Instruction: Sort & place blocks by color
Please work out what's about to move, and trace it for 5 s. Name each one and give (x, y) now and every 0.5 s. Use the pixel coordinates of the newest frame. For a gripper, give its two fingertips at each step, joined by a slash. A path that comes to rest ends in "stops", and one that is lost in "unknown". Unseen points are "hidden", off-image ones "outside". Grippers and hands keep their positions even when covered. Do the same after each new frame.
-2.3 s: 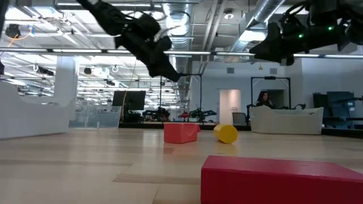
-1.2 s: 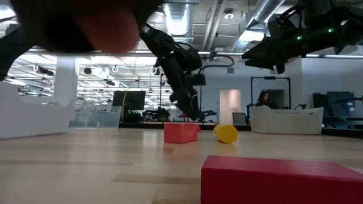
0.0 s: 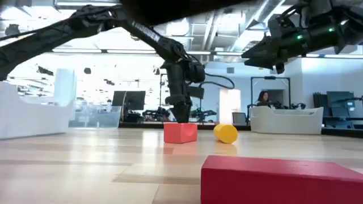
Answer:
small red wedge block: hidden (188, 88) (151, 73) (125, 92) (105, 116) (104, 124) stops
robot's left gripper: (185, 126)/(184, 126) (185, 90)/(185, 89) (146, 75)/(148, 75) (112, 99)/(115, 99) (97, 117)/(102, 118) (98, 114)/(105, 115) (129, 77)/(134, 76) (163, 40)/(166, 37) (171, 26)/(174, 21) (150, 39)/(152, 34) (122, 48)/(124, 47)
robot's right gripper: (242, 55)/(245, 62) (242, 53)/(245, 61) (242, 51)/(244, 58) (241, 44)/(243, 52) (241, 44)/(243, 52) (241, 44)/(243, 52) (241, 45)/(243, 53) (241, 45)/(243, 53) (241, 43)/(243, 51) (240, 36)/(242, 46) (240, 37)/(242, 45)

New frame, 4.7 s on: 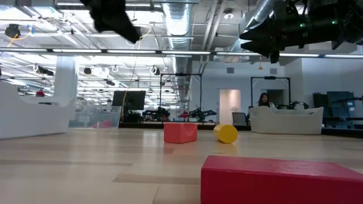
robot's left gripper: (136, 42)/(139, 39) (123, 52)/(123, 48) (104, 31)/(101, 21) (35, 49)/(23, 35) outside (12, 27)/outside (79, 4)/outside outside (111, 9)/(106, 1) (116, 19)/(112, 12) (118, 22)/(116, 17)
robot's right gripper: (240, 37)/(242, 46) (240, 35)/(242, 44) (241, 34)/(242, 43) (241, 32)/(242, 42) (242, 32)/(241, 43) (247, 25)/(244, 39) (240, 54)/(237, 67) (217, 79)/(215, 89) (232, 110)/(224, 123) (230, 122)/(223, 130) (222, 150)/(218, 147)

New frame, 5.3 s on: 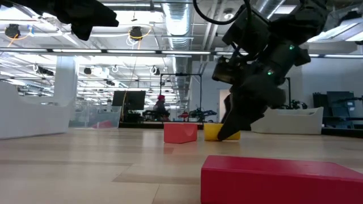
yellow cylinder block: (222, 132) (235, 96) (259, 95) (273, 99) hidden hidden hidden hidden hidden hidden hidden
orange arch block: (180, 133) (180, 133) (180, 133) (180, 133) (180, 133) (180, 133) (180, 133) (180, 133) (177, 128) (160, 105) (143, 82)
robot's left gripper: (118, 22)/(116, 17) (118, 23)/(116, 17) (118, 22)/(116, 16) (118, 22)/(116, 16) (118, 22)/(116, 16) (119, 22)/(116, 16) (135, 30)/(133, 24) (173, 76)/(182, 60) (174, 123)/(194, 118) (167, 140)/(188, 137) (154, 129)/(159, 130)
robot's right gripper: (231, 144)/(228, 143) (231, 99)/(232, 101) (253, 91)/(258, 92) (268, 108)/(275, 107) (269, 114)/(279, 113) (255, 89)/(260, 92) (250, 55)/(249, 66) (249, 52)/(248, 62) (252, 57)/(250, 67) stops

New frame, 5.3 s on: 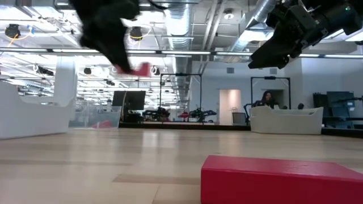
robot's left gripper: (124, 74)/(128, 73) (34, 76)/(39, 75) (19, 88)/(28, 87) (86, 33)/(93, 23) outside outside outside outside (164, 2)/outside outside outside
robot's right gripper: (252, 56)/(250, 66) (251, 55)/(249, 65) (250, 52)/(248, 62) (254, 46)/(250, 59) outside outside/(289, 26) (344, 46)/(336, 70) outside outside outside outside

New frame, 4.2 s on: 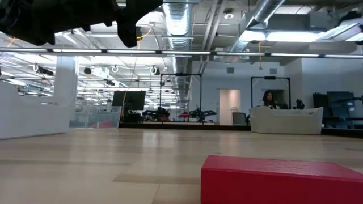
robot's left gripper: outside outside outside outside outside outside outside outside (166, 3)/outside (126, 42)/(120, 26) outside
robot's right gripper: outside outside outside outside/(362, 118) outside outside outside outside (341, 32)/(307, 63) (275, 12)/(257, 39) (275, 16)/(257, 42)

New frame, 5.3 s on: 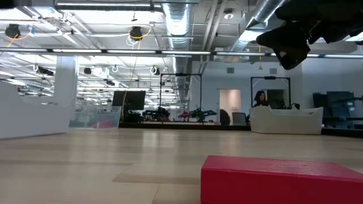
red cube block: hidden hidden hidden hidden hidden hidden (100, 51) (93, 88) (92, 124) stops
robot's left gripper: outside outside outside outside outside (86, 41)/(89, 40) (103, 56)/(107, 55) (95, 92)/(99, 92) (90, 102)/(101, 102) (122, 69)/(131, 65) (133, 36)/(141, 29)
robot's right gripper: (275, 16)/(258, 42) (275, 17)/(258, 43) (276, 17)/(258, 43) (276, 17)/(258, 43) (272, 21)/(255, 45) (262, 33)/(249, 54) (261, 35)/(249, 56) (261, 34)/(249, 56) (261, 34)/(249, 56) (261, 35)/(249, 56) (257, 33)/(246, 54)

